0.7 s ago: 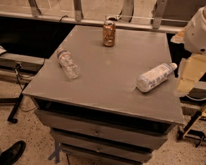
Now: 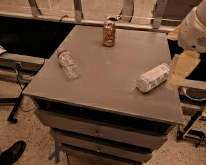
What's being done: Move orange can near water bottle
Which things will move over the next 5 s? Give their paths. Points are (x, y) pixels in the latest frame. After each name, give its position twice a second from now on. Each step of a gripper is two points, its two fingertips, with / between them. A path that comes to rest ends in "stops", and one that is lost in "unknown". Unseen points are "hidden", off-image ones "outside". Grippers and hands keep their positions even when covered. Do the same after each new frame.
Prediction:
orange can: (109, 34) (109, 34) (109, 34) (109, 34) (109, 34) (109, 34) (109, 34) (109, 34) (108, 32) (105, 33) (96, 39)
robot gripper: (169, 87)/(168, 37) (151, 74)/(155, 33) (133, 62)/(141, 29) (119, 52)/(130, 26) (114, 48)/(124, 26) (108, 45)/(118, 25) (103, 42)/(112, 24) (100, 38)/(106, 27) (102, 34)/(105, 28) (99, 35)/(102, 28) (89, 42)/(93, 34)

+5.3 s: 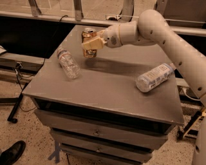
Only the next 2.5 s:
orange can: (89, 43) (85, 47) (84, 50) (83, 52) (83, 53) (82, 54)
robot gripper: (83, 46)/(87, 37) (78, 51)/(82, 41) (77, 54)/(81, 44) (80, 56)/(84, 42) (89, 53)/(95, 34) (98, 51)/(106, 26)

